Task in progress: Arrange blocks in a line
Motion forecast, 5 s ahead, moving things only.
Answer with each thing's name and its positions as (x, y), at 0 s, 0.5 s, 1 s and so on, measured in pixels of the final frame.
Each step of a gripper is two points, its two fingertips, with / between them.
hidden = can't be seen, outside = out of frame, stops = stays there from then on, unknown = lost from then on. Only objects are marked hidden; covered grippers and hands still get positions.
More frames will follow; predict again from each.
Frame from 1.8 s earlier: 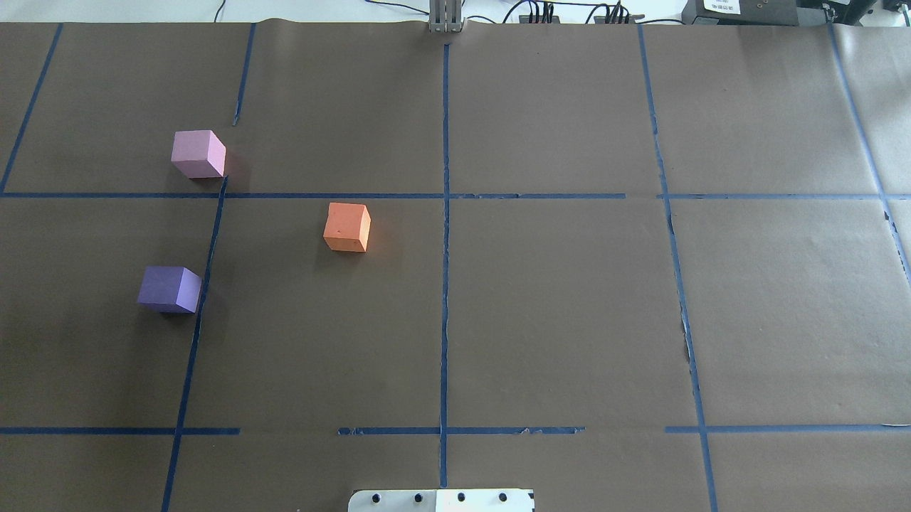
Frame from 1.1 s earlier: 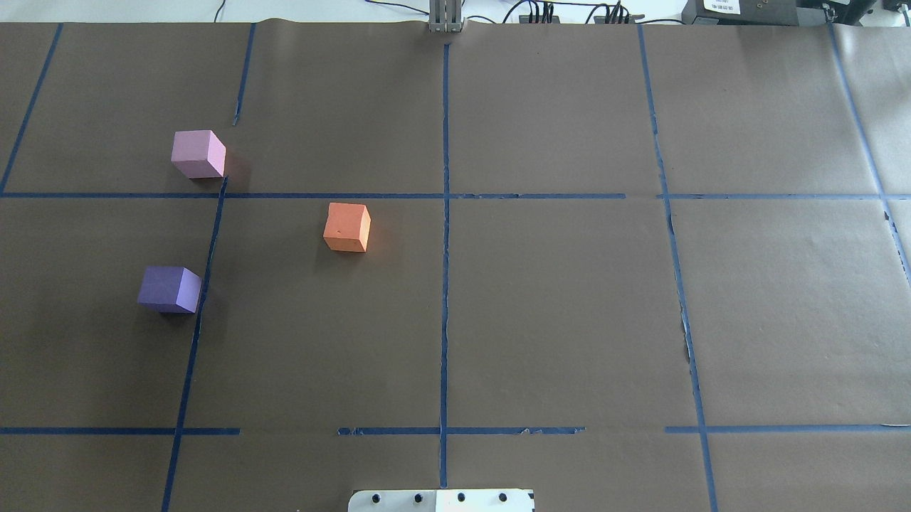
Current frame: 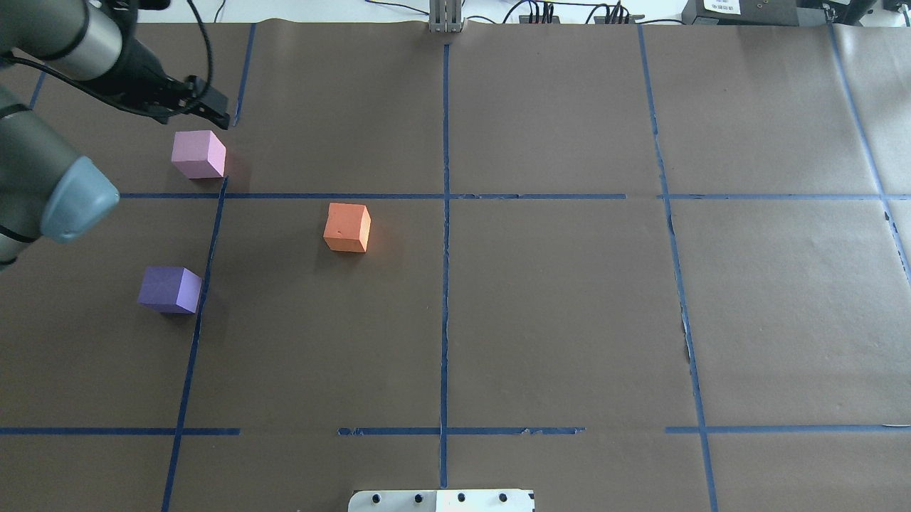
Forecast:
orange cube: (347, 228) (347, 228) (347, 228) (347, 228) (347, 228) (347, 228) (348, 227) (310, 199) (229, 194) (181, 212) (184, 215)
black robot gripper: (165, 122)/(228, 127) (218, 154)/(279, 159) (271, 186)/(329, 191) (310, 213)/(368, 218) (315, 224)/(373, 230) (318, 227)/(374, 233) (324, 226)/(371, 233) (286, 195)/(332, 202) (200, 189)/(247, 196) (151, 206)/(198, 215) (155, 209)/(201, 217)

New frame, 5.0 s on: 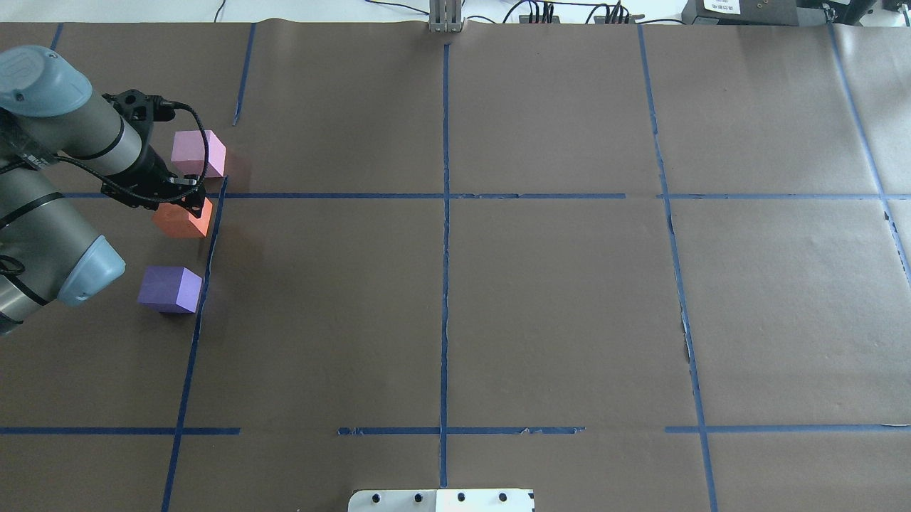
black robot gripper: (155, 209)/(201, 218) (155, 211)/(200, 218) (154, 212)/(200, 219) (151, 214)/(201, 219) (142, 199)/(200, 201) (78, 153)/(139, 155) outside outside outside outside outside

